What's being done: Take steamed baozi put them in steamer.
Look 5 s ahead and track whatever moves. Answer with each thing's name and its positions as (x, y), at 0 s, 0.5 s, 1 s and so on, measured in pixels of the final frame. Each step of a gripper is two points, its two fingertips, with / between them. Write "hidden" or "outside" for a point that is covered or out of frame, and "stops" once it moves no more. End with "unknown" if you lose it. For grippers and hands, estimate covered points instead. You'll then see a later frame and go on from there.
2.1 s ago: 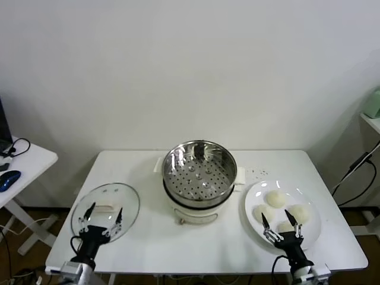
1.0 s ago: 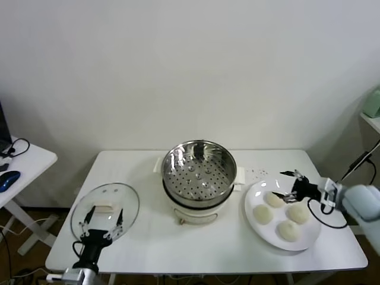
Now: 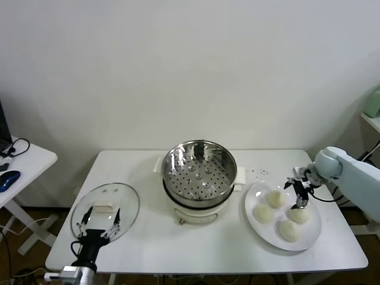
white steamed baozi: (275, 198) (275, 198) (275, 198) (274, 197) (271, 188) (257, 160) (229, 146) (215, 150) (205, 157) (200, 161) (200, 161)
robot's right gripper: (285, 191)/(291, 211) (275, 188)/(281, 207) (272, 191)/(277, 210) (273, 191)/(278, 208) (269, 180)/(274, 196) (248, 147)/(259, 162) (217, 140)/(233, 149) (197, 151)/(214, 157) (192, 159)/(208, 164) (190, 160)/(209, 166) (195, 151)/(214, 159)

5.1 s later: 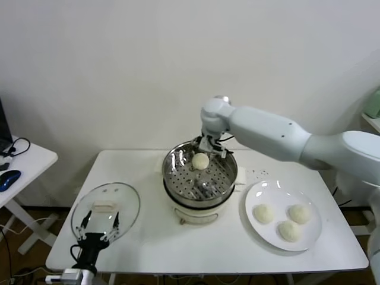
white steamed baozi: (263, 214) (263, 214) (263, 214) (263, 214) (263, 214) (263, 213) (261, 198) (248, 176) (219, 168) (189, 161) (186, 168)
robot's left gripper: (91, 211)/(118, 212) (93, 206)/(120, 208) (87, 203)/(115, 204) (85, 207)/(113, 207) (84, 209)/(112, 209) stops
robot's right gripper: (199, 148)/(219, 157) (242, 150)/(257, 169) (263, 184)/(274, 205) (266, 202)/(275, 223) (262, 205)/(270, 225) (260, 207)/(266, 223) (260, 194)/(266, 211) (248, 152)/(252, 169) (210, 141)/(212, 157) (187, 158)/(190, 173) (181, 168)/(184, 183)

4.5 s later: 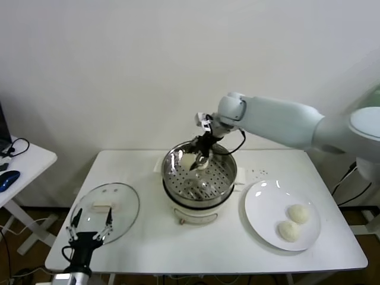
white steamed baozi: (189, 161) (186, 168) (184, 175) stops
white steamed baozi: (289, 230) (289, 230) (289, 230) (289, 230) (289, 230) (289, 230) (289, 230) (289, 230) (290, 230) (280, 201) (270, 172)
robot's left gripper: (81, 208)/(110, 208) (82, 208)/(111, 207) (83, 209)/(111, 208) (83, 208)/(111, 208) (88, 206)/(116, 206) (87, 206)/(115, 207) (86, 208)/(114, 209) (85, 211)/(113, 211) (87, 210)/(114, 210) (88, 209)/(116, 209) (91, 207)/(119, 208)
robot's right gripper: (187, 158)/(190, 173) (181, 168)/(184, 183) (183, 170)/(187, 187) (187, 162)/(192, 182) (231, 160)/(241, 181) (274, 189)/(287, 213) (285, 211)/(298, 234) (286, 219)/(298, 242) (285, 223)/(296, 243) (283, 213)/(293, 231) (261, 166)/(277, 181)

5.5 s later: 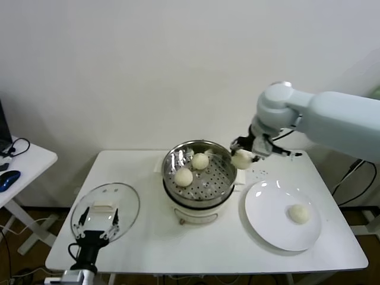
white steamed baozi: (242, 159) (216, 175) (204, 188) stops
robot's left gripper: (89, 207)/(117, 208) (91, 209)/(119, 210) (92, 210)/(120, 212) (93, 210)/(121, 212) (94, 210)/(122, 212) (95, 210)/(122, 211) (99, 204)/(126, 206) (105, 201)/(133, 204) (104, 204)/(131, 206) (99, 205)/(127, 207) (100, 205)/(128, 207)
robot's right gripper: (231, 157)/(251, 163) (202, 176)/(222, 177) (193, 188)/(213, 188) (193, 193)/(213, 192) (195, 192)/(216, 193) (193, 186)/(217, 186) (218, 157)/(241, 166) (274, 160)/(290, 180) (296, 191)/(307, 213) (298, 202)/(309, 224) (296, 205)/(307, 226)

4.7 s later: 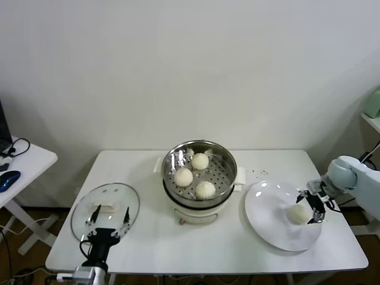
white steamed baozi: (299, 214) (295, 208) (292, 202) (278, 188) (250, 160) (227, 155) (218, 166) (219, 171) stops
robot's left gripper: (100, 205)/(128, 207) (100, 205)/(128, 207) (99, 204)/(127, 206) (99, 202)/(127, 204) (99, 199)/(127, 201) (94, 196)/(123, 197) stops
robot's right gripper: (297, 204)/(308, 225) (296, 205)/(307, 225) (295, 206)/(304, 223) (280, 178)/(283, 193) (251, 146)/(253, 161) (227, 149)/(230, 163) (219, 160)/(222, 174) (218, 166)/(221, 180) (219, 167)/(223, 182) (216, 160)/(221, 179) (220, 145)/(223, 164)

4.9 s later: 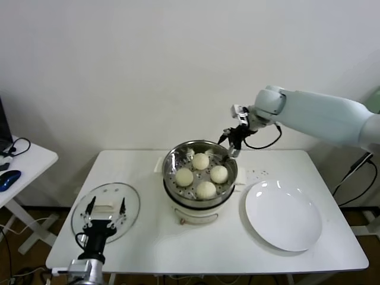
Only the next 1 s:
robot's right gripper: (218, 147)/(221, 166) (228, 142)/(226, 163) (234, 133)/(221, 152)

